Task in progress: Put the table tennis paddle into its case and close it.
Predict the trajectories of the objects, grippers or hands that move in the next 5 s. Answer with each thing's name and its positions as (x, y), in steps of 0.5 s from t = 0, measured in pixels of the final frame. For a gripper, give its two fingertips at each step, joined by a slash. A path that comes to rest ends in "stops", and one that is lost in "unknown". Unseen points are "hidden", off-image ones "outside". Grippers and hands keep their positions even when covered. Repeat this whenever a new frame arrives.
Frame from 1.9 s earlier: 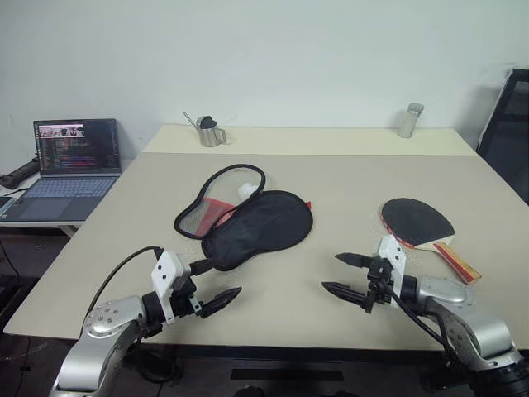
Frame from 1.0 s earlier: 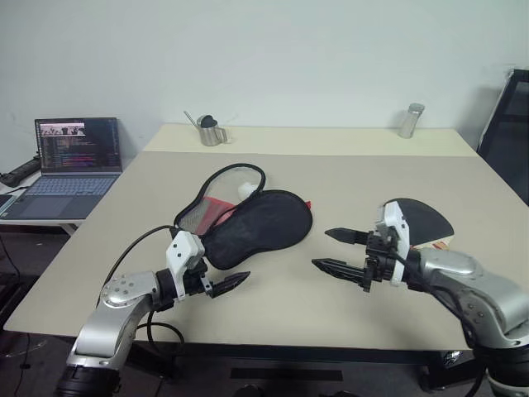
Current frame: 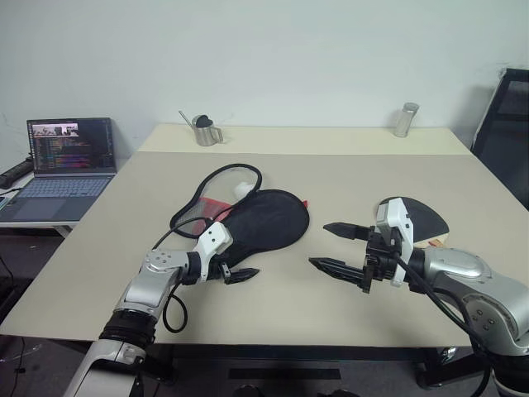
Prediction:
black and red paddle case: (241, 217) (244, 214) (260, 207) (274, 206) (279, 205) (279, 205) (277, 205) (275, 205) (275, 208) (287, 222) (300, 225)
white plush zipper charm: (244, 191) (248, 192) (250, 189) (251, 188) (250, 188) (250, 188) (248, 188) (246, 188) (246, 189) (248, 193) (255, 195)
left gripper: (246, 247)/(260, 270) (251, 255)/(255, 258) (290, 225)/(293, 228) (304, 221)/(309, 228) (277, 213)/(292, 228) (234, 201)/(254, 222) (219, 196)/(240, 216) (220, 197)/(241, 217) (239, 208)/(255, 233) (257, 221)/(274, 249) (258, 224)/(274, 251)
right gripper: (323, 227)/(308, 260) (326, 222)/(311, 253) (340, 218)/(323, 247) (342, 219)/(324, 248) (338, 217)/(318, 237) (329, 219)/(309, 236) (313, 224)/(295, 240) (296, 230)/(285, 240) (301, 237)/(297, 241) (337, 246)/(333, 250) (354, 244)/(350, 248)

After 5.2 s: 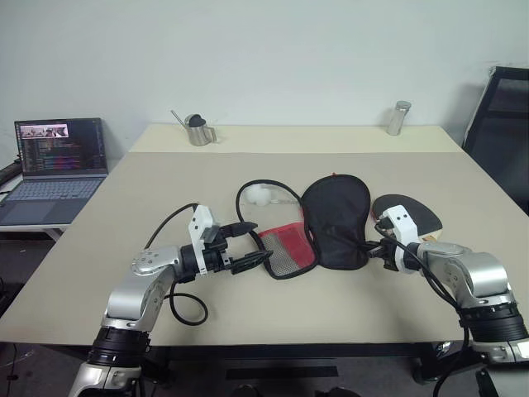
table tennis paddle: (413, 227) (416, 227) (416, 227) (412, 226) (403, 220) (379, 195) (353, 192) (345, 202) (336, 211) stops
left gripper: (258, 225)/(274, 252) (259, 225)/(274, 252) (278, 204)/(291, 236) (285, 200)/(297, 234) (286, 201)/(298, 234) (272, 213)/(285, 246) (265, 221)/(277, 253) (265, 221)/(278, 254) (266, 222)/(279, 254) (253, 220)/(266, 250) (236, 218)/(251, 245)
right gripper: (360, 243)/(357, 247) (388, 218)/(366, 234) (450, 231)/(424, 239) (440, 238)/(420, 245) (424, 236)/(411, 241) (395, 217)/(384, 220) (367, 215)/(358, 219) (357, 224)/(348, 227) (347, 233)/(338, 236) (349, 222)/(334, 232) (349, 209)/(332, 228)

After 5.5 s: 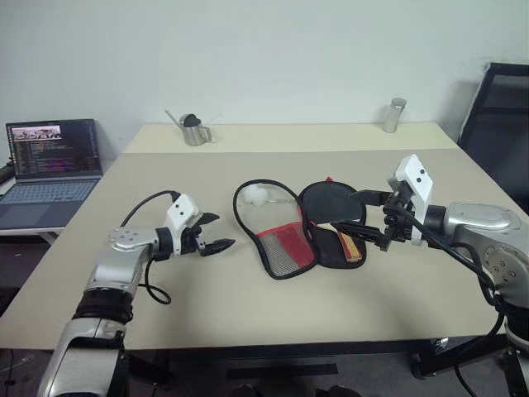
black and red paddle case: (302, 227) (307, 227) (325, 220) (340, 216) (340, 221) (337, 221) (336, 221) (329, 220) (325, 219) (302, 236) (282, 256)
table tennis paddle: (335, 215) (340, 216) (342, 216) (341, 216) (339, 216) (337, 215) (337, 215) (330, 214) (326, 216) (303, 232) (283, 251)
left gripper: (220, 217)/(236, 241) (245, 217)/(258, 237) (288, 202)/(300, 226) (323, 191)/(336, 218) (305, 192)/(318, 218) (269, 186)/(283, 210) (263, 184)/(279, 209) (260, 187)/(277, 212) (242, 217)/(255, 243) (241, 237)/(249, 267) (240, 253)/(245, 286)
right gripper: (349, 195)/(331, 224) (348, 197)/(330, 226) (381, 203)/(361, 231) (413, 209)/(389, 232) (405, 208)/(379, 224) (388, 213)/(363, 221) (376, 224)/(350, 229) (357, 225)/(342, 227) (345, 226)/(338, 228) (321, 242)/(314, 246) (300, 262)/(294, 266)

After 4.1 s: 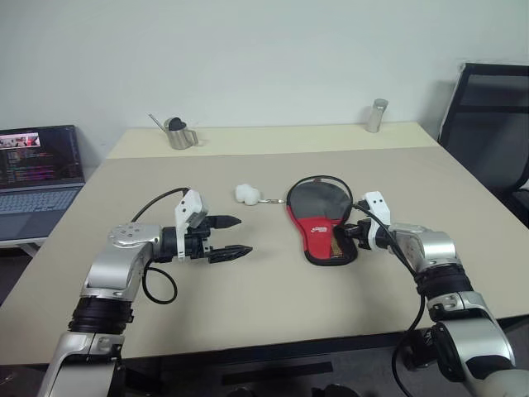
black and red paddle case: (322, 219) (297, 240) (282, 259) (283, 277) (284, 278) (287, 278) stops
table tennis paddle: (323, 216) (298, 236) (283, 253) (283, 266) (285, 267) (288, 267) stops
white plush zipper charm: (247, 194) (249, 196) (250, 201) (250, 212) (250, 211) (253, 210) (258, 209) (255, 208) (252, 206) (250, 206) (270, 195)
left gripper: (242, 221)/(253, 248) (241, 241)/(248, 272) (240, 253)/(245, 286) (240, 253)/(245, 287) (237, 245)/(246, 275) (231, 219)/(249, 239) (233, 202)/(253, 213) (244, 207)/(258, 218) (249, 213)/(255, 217) (249, 214)/(253, 217) (265, 202)/(268, 205)
right gripper: (342, 226)/(335, 229) (316, 246)/(309, 250) (301, 266)/(294, 270) (303, 283)/(296, 287) (308, 270)/(292, 286) (296, 253)/(278, 281) (282, 248)/(264, 273) (279, 246)/(260, 270) (279, 245)/(262, 267) (281, 247)/(265, 265) (283, 248)/(268, 266)

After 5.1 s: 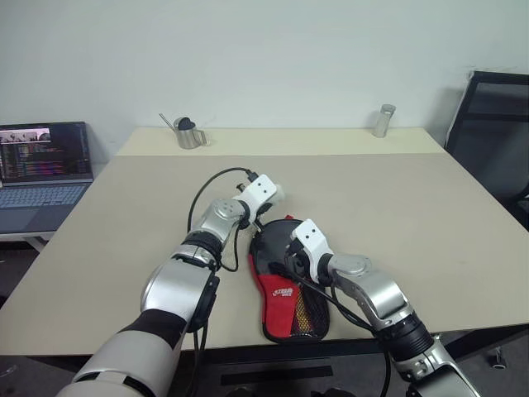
white plush zipper charm: (274, 194) (293, 190) (312, 186) (329, 196) (335, 211) (338, 223) (336, 225) hidden (337, 223) stops
left gripper: (269, 202)/(272, 205) (287, 198)/(290, 201) (305, 194)/(308, 197) (322, 200)/(325, 204) (328, 210)/(332, 215) (310, 198)/(321, 207) (275, 182)/(292, 200) (280, 210)/(291, 235) (292, 227)/(304, 250) (294, 231)/(306, 253) (299, 237)/(310, 261)
right gripper: (283, 248)/(269, 266) (283, 250)/(268, 267) (283, 251)/(268, 269) (281, 251)/(266, 268) (278, 250)/(263, 267) (277, 249)/(261, 266) (285, 239)/(267, 259) (317, 220)/(297, 242) (343, 213)/(328, 233) (337, 220)/(329, 235) (335, 229)/(331, 235)

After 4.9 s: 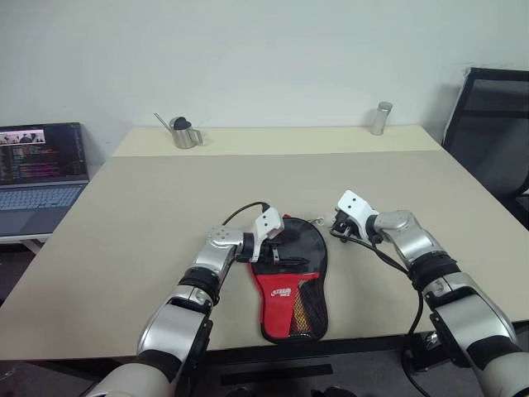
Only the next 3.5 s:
white plush zipper charm: (336, 222) (343, 239) (351, 255) (358, 295) (368, 353) (354, 387) (319, 382) (312, 354)
left gripper: (298, 237)/(310, 261) (299, 237)/(311, 262) (300, 237)/(312, 263) (302, 238)/(313, 264) (305, 239)/(316, 266) (307, 240)/(317, 267) (302, 237)/(312, 263) (283, 227)/(294, 253)
right gripper: (333, 226)/(330, 232) (342, 242)/(338, 247) (350, 258)/(346, 262) (362, 296)/(357, 302) (375, 349)/(368, 358) (368, 369)/(361, 394) (342, 312)/(331, 350) (330, 241)/(314, 268)

